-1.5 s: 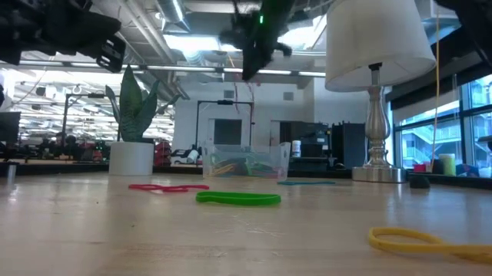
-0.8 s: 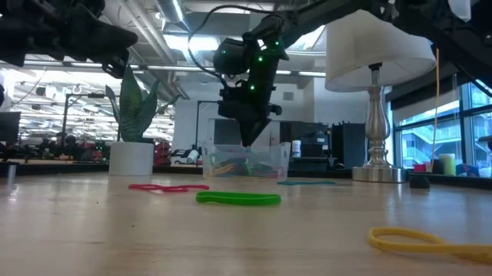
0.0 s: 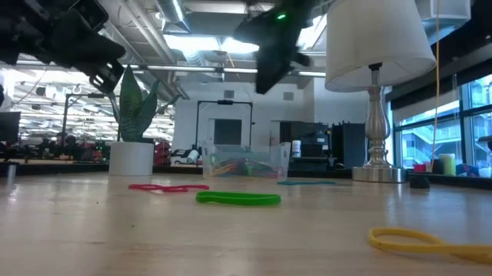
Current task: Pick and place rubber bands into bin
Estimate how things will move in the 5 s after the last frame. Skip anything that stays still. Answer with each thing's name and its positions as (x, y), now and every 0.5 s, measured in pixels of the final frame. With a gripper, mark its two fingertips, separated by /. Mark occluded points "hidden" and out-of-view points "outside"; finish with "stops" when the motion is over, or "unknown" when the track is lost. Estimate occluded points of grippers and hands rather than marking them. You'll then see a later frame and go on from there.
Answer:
green rubber band: (238, 199) (238, 199) (238, 199) (238, 199) (244, 190) (266, 76) (240, 129) (243, 159) (244, 163) stops
robot's left gripper: (122, 51)/(122, 51) (144, 52)/(144, 52) (208, 101)/(205, 97) (230, 187)/(226, 189) (239, 189)/(239, 189) (265, 77)/(265, 77) (239, 117)/(239, 117) (240, 154)/(241, 154) (243, 113)/(247, 112) (254, 67)/(254, 67) (233, 103)/(233, 103)
robot's right gripper: (256, 92)/(260, 93) (338, 102)/(338, 103) (413, 105)/(413, 106) (435, 115)/(434, 115) (435, 115)/(433, 116) (432, 114)/(431, 115) (404, 112)/(404, 113) (382, 113)/(382, 115) (379, 114)/(380, 116) (385, 113)/(385, 115) (365, 77)/(365, 78)

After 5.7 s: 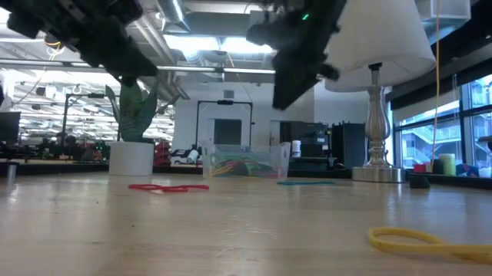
blue rubber band: (306, 183) (306, 183) (308, 180) (277, 123) (263, 106) (268, 141) (265, 162) (263, 166) stops
robot's left gripper: (158, 74)/(158, 74) (135, 64)/(135, 64) (126, 69)/(126, 69) (125, 72)/(125, 72) (124, 73)/(124, 73) (122, 75)/(122, 75) (125, 76)/(125, 76) (131, 77)/(131, 77) (168, 78)/(168, 78) (159, 128)/(156, 128) (138, 193)/(137, 195)
robot's right gripper: (277, 106)/(281, 107) (269, 166)/(283, 167) (277, 190)/(279, 190) (278, 103)/(278, 103) (252, 76)/(252, 76) (261, 129)/(261, 129) (261, 144)/(268, 144) (271, 124)/(281, 124) (311, 65)/(315, 66) (389, 98)/(390, 101) (425, 102)/(424, 106)

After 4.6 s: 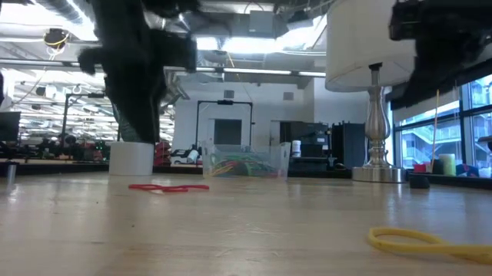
red rubber band: (168, 188) (170, 185) (198, 156) (239, 121) (257, 134) (262, 157) (262, 164) stops
robot's left gripper: (156, 144)/(152, 144) (135, 196)/(135, 198) (190, 129)/(190, 129) (249, 66)/(249, 66) (267, 104)/(267, 104) (261, 153)/(263, 153) (262, 114)/(267, 113) (281, 69)/(281, 69) (282, 36)/(282, 36) (262, 106)/(262, 106) (205, 93)/(205, 93)
robot's right gripper: (402, 103)/(402, 106) (428, 102)/(426, 106) (428, 104)/(425, 107) (432, 145)/(431, 146) (404, 163)/(404, 163) (388, 162)/(388, 163) (386, 163)/(387, 164) (391, 147)/(391, 147) (404, 128)/(404, 128) (404, 115)/(404, 115) (414, 151)/(424, 151)

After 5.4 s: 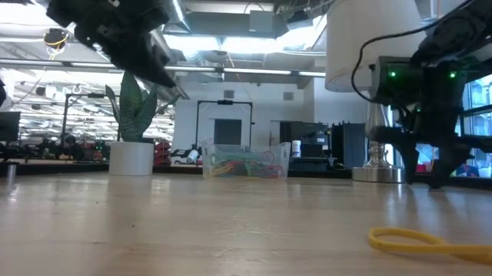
small black band: (419, 182) (336, 130) (281, 108) (268, 131) (260, 161) (260, 169) stops
robot's left gripper: (174, 86)/(174, 86) (149, 108)/(149, 108) (151, 79)/(151, 79) (140, 66)/(140, 66) (128, 65)/(128, 65) (127, 63)/(127, 63) (123, 59)/(123, 59) stops
robot's right gripper: (410, 186)/(436, 189) (353, 148)/(354, 148) (259, 107)/(259, 107) (266, 143)/(266, 143) (258, 143)/(265, 144) (257, 137)/(267, 138) (257, 102)/(266, 105) (305, 92)/(305, 96) outside/(460, 110) outside outside

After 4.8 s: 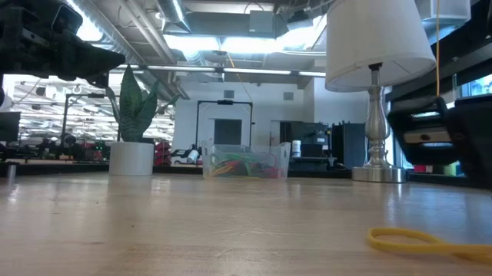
yellow rubber band: (437, 243) (414, 233) (338, 205) (297, 184) (256, 163) (237, 162) stops
robot's right gripper: outside outside (283, 131)/(283, 131) (222, 84)/(222, 84) (243, 139)/(243, 139) (234, 138)/(242, 139) (248, 116)/(255, 118) (273, 86)/(273, 87) (359, 88)/(359, 88) (363, 90)/(363, 90) (383, 82)/(383, 82)

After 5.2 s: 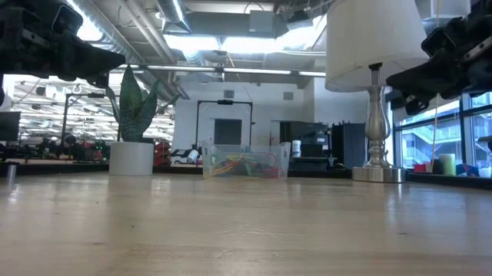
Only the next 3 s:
robot's right gripper: (387, 81)/(387, 81) (392, 79)/(391, 81) (392, 79)/(391, 81) (392, 76)/(391, 77) (394, 64)/(393, 65) stops

